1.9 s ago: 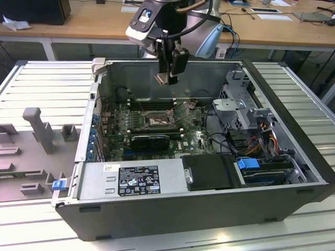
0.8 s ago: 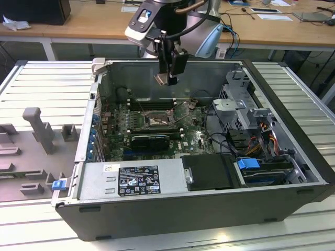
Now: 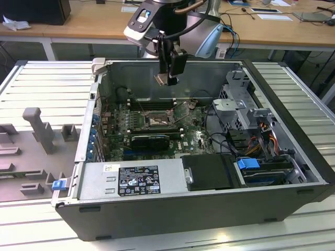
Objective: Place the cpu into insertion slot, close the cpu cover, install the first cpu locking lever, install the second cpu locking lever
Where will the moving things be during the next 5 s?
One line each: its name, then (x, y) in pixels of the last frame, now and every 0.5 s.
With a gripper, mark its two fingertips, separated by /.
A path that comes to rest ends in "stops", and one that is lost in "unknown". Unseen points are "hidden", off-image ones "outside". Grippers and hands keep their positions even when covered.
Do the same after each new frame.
silver CPU chip: (166, 79) (166, 80) (165, 81) (165, 82) (164, 83) (164, 83) (164, 84) (164, 84) (164, 85) (164, 87) (164, 88)
gripper: (171, 85)/(165, 75) (171, 86)/(165, 75) (170, 87)/(164, 77) (169, 88)/(163, 78) (168, 90)/(163, 79) (168, 90)/(164, 79) (168, 90)/(164, 80) (168, 91)/(164, 80) (168, 91)/(164, 80) (167, 93)/(164, 83) (167, 94)/(164, 84)

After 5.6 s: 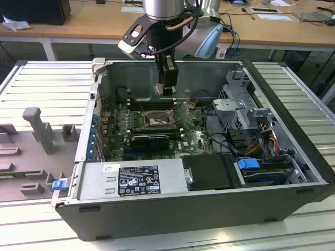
silver CPU chip: (164, 89) (164, 90) (164, 91) (164, 92) (164, 92) (164, 93) (164, 93) (164, 94) (164, 95) (164, 97) (164, 98)
gripper: (167, 96)/(164, 85) (167, 96)/(164, 86) (167, 97)/(164, 86) (167, 98)/(163, 87) (167, 98)/(163, 88) (167, 99)/(163, 88) (167, 100)/(163, 89) (167, 101)/(163, 90) (167, 102)/(163, 91) (166, 103)/(163, 92) (166, 105)/(163, 94)

